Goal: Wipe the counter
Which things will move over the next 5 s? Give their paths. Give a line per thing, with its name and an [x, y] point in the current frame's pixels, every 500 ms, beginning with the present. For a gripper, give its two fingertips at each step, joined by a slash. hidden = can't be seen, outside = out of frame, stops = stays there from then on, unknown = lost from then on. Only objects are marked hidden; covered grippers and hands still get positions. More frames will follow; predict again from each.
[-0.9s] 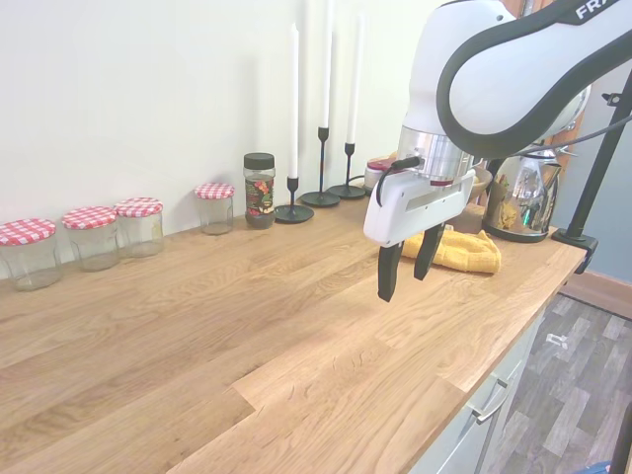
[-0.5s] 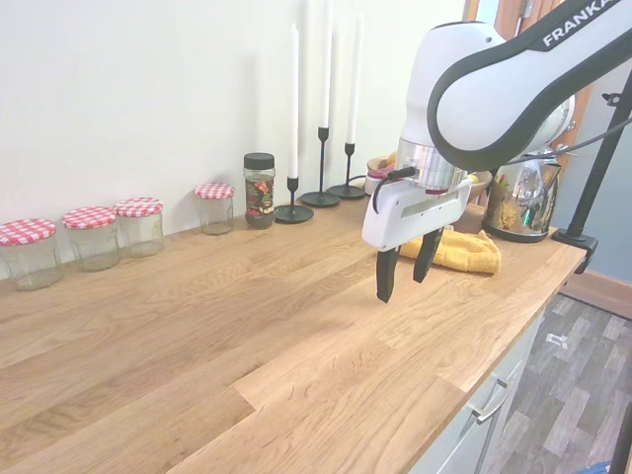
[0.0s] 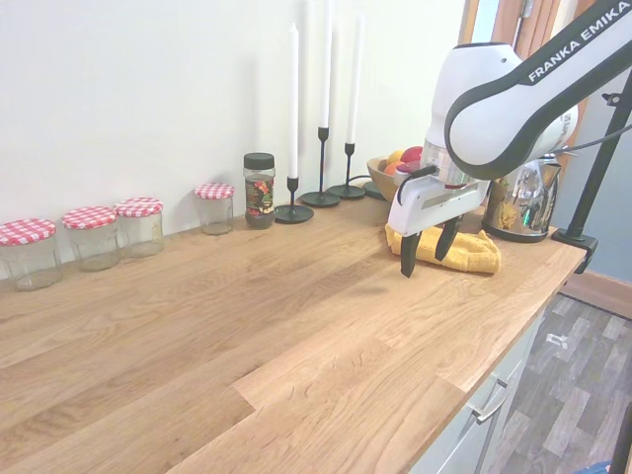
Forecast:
yellow towel: [443, 247] [443, 247] [443, 247] [444, 247] [444, 247] [444, 246] [443, 244] [414, 251] [367, 263] [335, 275] [312, 286]
robot gripper: [407, 276]/[439, 260] [432, 254]/[463, 241] [447, 244]/[477, 233] [448, 250]/[477, 239] [450, 251]/[476, 242] [454, 252]/[472, 244] [456, 251]/[468, 245] [429, 258]/[440, 251] [383, 270]/[394, 261] [351, 282]/[363, 272] [330, 293]/[342, 283]

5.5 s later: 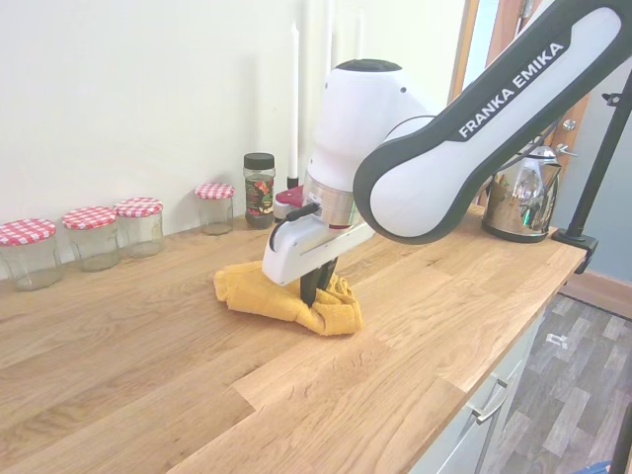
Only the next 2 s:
yellow towel: [288, 298] [360, 257] [406, 243] [410, 242] [412, 243]
robot gripper: [308, 305]/[321, 294] [376, 264]/[388, 256] [422, 249]/[433, 242] [426, 248]/[437, 241] [425, 245]/[441, 237]

